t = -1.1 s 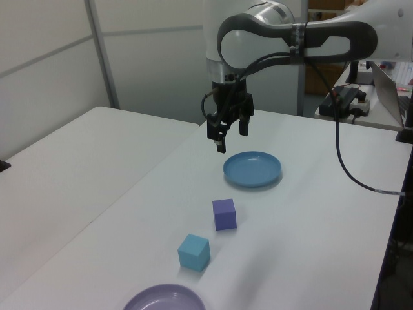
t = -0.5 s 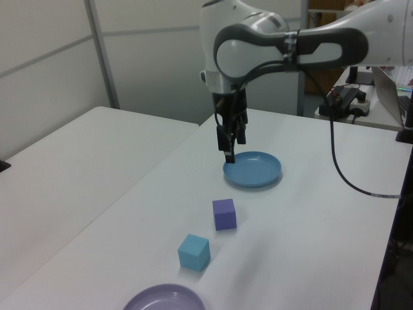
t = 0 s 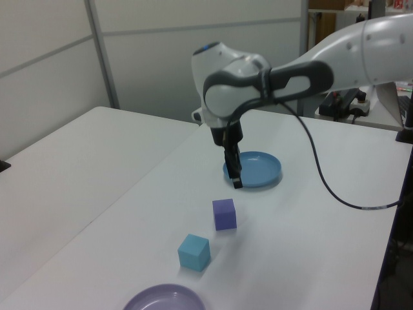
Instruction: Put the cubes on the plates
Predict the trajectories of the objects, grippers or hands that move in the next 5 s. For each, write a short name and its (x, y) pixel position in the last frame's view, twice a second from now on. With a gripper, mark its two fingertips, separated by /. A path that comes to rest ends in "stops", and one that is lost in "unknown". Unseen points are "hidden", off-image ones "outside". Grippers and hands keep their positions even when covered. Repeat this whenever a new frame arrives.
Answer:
purple cube: (225, 214) (225, 214) (225, 214) (223, 210) (211, 215) (176, 270) (165, 304) (165, 309) stops
gripper: (239, 170)/(240, 187) (234, 188)/(236, 207) (232, 200)/(232, 219) (226, 212)/(224, 226) (223, 197)/(219, 211) (182, 266)/(169, 285) (176, 295)/outside (176, 294)/outside (188, 242)/(166, 269) (206, 238)/(189, 263) (212, 234)/(199, 254)

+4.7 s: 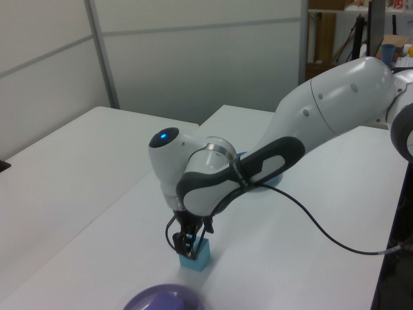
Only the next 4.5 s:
light blue cube: (194, 253) (195, 246) (210, 198) (243, 166) (252, 165) (256, 166) stops
gripper: (210, 234)/(193, 258) (211, 238)/(200, 254) (218, 194)/(208, 208) (256, 159)/(250, 170) (264, 159)/(257, 169) (268, 149)/(258, 164) (254, 143)/(239, 157) (246, 140)/(226, 157) (244, 145)/(223, 162) (243, 145)/(222, 161)

